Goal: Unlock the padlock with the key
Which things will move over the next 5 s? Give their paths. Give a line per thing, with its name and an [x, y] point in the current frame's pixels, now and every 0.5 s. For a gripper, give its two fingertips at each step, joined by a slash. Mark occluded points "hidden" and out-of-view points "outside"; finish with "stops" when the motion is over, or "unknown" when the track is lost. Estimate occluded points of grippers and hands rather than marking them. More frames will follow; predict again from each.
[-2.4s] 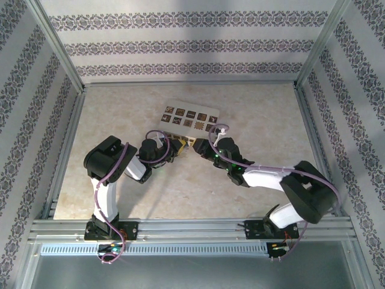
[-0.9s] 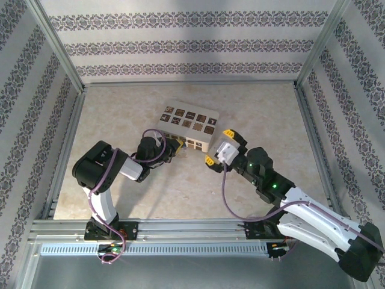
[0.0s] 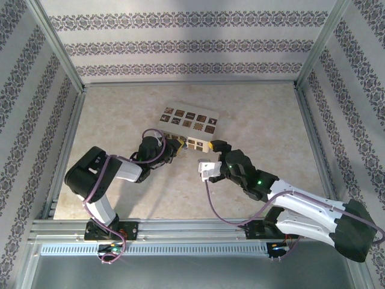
robot's right gripper: [206, 166]/[209, 145] [197, 165]/[198, 147] [187, 158]/[188, 147] [185, 155]/[186, 149] [185, 154]/[186, 149] [186, 150]/[187, 147] [186, 148]/[186, 147] [186, 147]/[186, 147] [185, 147]/[185, 147] [186, 152]/[186, 152] [187, 154]/[187, 154]

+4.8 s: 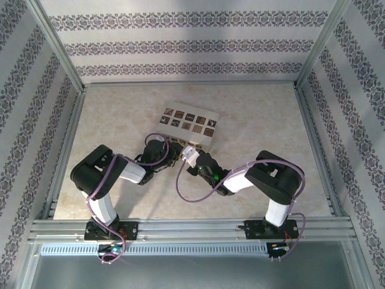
white box with picture tiles: [188, 127] [188, 128] [187, 128] [187, 129] [187, 129] [188, 130] [188, 130] [188, 130] [186, 129] [183, 130] [180, 131]
small blue padlock: [183, 149] [183, 149] [186, 151] [187, 150] [188, 150] [189, 150] [185, 152] [185, 152] [185, 152] [189, 152] [190, 152]
robot's left gripper: [183, 148]/[184, 147] [182, 149]/[185, 144] [166, 145]/[170, 137] [148, 143]/[157, 135] [142, 144]/[154, 136] [138, 142]/[152, 133] [137, 125]/[152, 118] [151, 123]/[165, 117] [154, 130]/[165, 126] [152, 140]/[162, 136] [152, 147]/[162, 142]
robot's right gripper: [188, 154]/[188, 154] [184, 155]/[184, 155] [188, 156]/[188, 155] [194, 154]/[194, 154] [193, 155]/[194, 155] [193, 157]/[195, 157] [196, 149]/[204, 149] [192, 153]/[206, 154] [190, 147]/[204, 149] [194, 138]/[206, 140] [197, 137]/[209, 138]

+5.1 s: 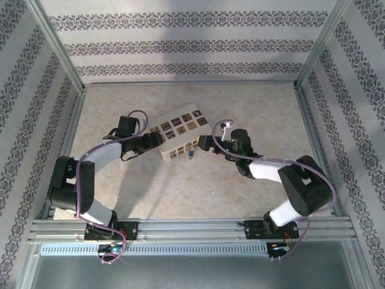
small silver key: [191, 158] [190, 158] [189, 158] [188, 158] [184, 157] [186, 159] [185, 157] [184, 157] [185, 156] [187, 152] [189, 149]
robot's right gripper: [198, 138]/[210, 139] [194, 156]/[201, 157] [190, 150]/[196, 152] [186, 146]/[192, 148] [185, 145]/[189, 147] [187, 146]/[190, 147] [188, 148]/[189, 148] [188, 148]/[189, 148] [190, 147]/[190, 147] [194, 143]/[194, 143] [197, 141]/[197, 141]

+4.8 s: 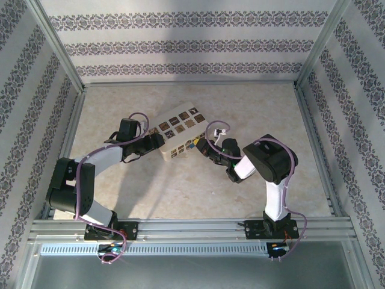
small blue padlock: [191, 146] [194, 144] [200, 143] [207, 141] [209, 153] [211, 168] [211, 181] [207, 183] [202, 184] [199, 185] [199, 185]
small silver key: [188, 149] [191, 148] [198, 147] [204, 146] [208, 159] [210, 175] [212, 188] [207, 190] [203, 191] [200, 192] [199, 191]
robot's left gripper: [154, 147]/[163, 143] [151, 150]/[163, 144] [140, 141]/[155, 136] [126, 135]/[145, 131] [124, 135]/[144, 130] [122, 134]/[142, 130] [121, 134]/[141, 130] [121, 137]/[141, 133] stops
robot's right gripper: [195, 141]/[195, 141] [197, 140]/[198, 140] [205, 139]/[205, 140] [210, 137]/[210, 137] [211, 142]/[211, 142] [214, 163]/[215, 163] [211, 177]/[211, 177] [207, 182]/[207, 182] [201, 183]/[201, 182] [197, 182]/[197, 182] [195, 182]/[197, 182]

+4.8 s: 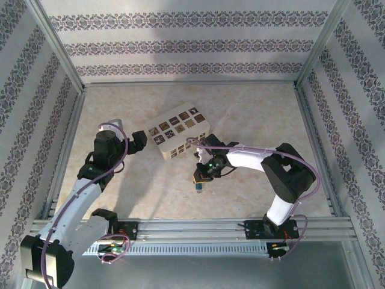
robot's left gripper: [122, 137]/[142, 133] [122, 137]/[142, 133] [120, 137]/[140, 133] [115, 137]/[137, 133] [112, 136]/[133, 132] [109, 136]/[131, 131] [103, 137]/[125, 131] [101, 138]/[124, 132] [98, 139]/[122, 134] [96, 141]/[120, 139] [101, 143]/[124, 143]
robot's right gripper: [196, 182]/[196, 182] [195, 181]/[200, 181] [200, 170]/[206, 169] [217, 146]/[226, 144] [235, 137]/[250, 137] [247, 137]/[268, 139] [255, 134]/[277, 138] [259, 134]/[281, 139] [255, 136]/[276, 139] [251, 135]/[271, 136] [252, 132]/[272, 133]

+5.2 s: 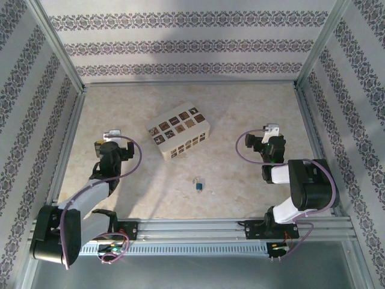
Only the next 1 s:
robot's left gripper: [104, 141]/[127, 141] [112, 139]/[133, 139] [113, 133]/[134, 133]

